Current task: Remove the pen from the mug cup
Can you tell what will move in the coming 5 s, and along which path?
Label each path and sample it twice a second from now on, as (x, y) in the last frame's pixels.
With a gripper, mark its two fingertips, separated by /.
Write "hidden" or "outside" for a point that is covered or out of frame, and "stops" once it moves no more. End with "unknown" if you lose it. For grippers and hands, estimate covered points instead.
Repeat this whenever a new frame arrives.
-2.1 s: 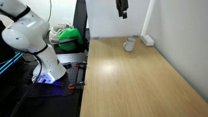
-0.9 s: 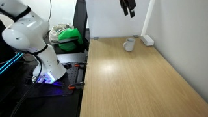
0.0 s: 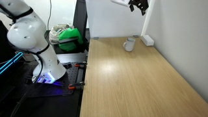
gripper: (144, 14)/(133, 10) (143, 10)/(131, 8) (142, 16)/(129, 15) (142, 17)/(129, 16) (137, 17)/(125, 17) (137, 18)/(126, 18) (141, 21)/(130, 22) (140, 27)/(130, 28) (137, 29)/(128, 30) (135, 31)/(126, 32) (132, 31)/(124, 33)

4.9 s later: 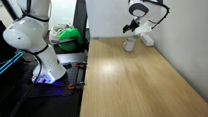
gripper: (132, 31)/(124, 33) (134, 32)/(126, 34) (133, 34)/(127, 36) (132, 35)/(127, 37) (132, 36)/(128, 38) (133, 38)/(129, 40) (133, 39)/(130, 40) (133, 39)/(129, 40) (131, 40)/(129, 41) (131, 40)/(128, 41) (130, 40)/(127, 41)

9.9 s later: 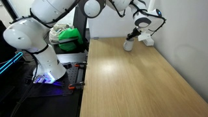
pen with orange cap: hidden hidden (132, 37) (132, 33) (133, 29) (135, 28) (140, 31) (146, 39) (142, 46) (138, 56) (136, 69)
gripper: (129, 39)/(128, 39) (130, 37)/(129, 37) (132, 32)/(131, 32) (133, 26)/(132, 26) (133, 22)/(132, 22) (134, 21)/(133, 21) (141, 23)/(139, 24) (148, 31)/(146, 31) (148, 40)/(146, 40) (141, 44)/(139, 43) (141, 46)/(134, 43)

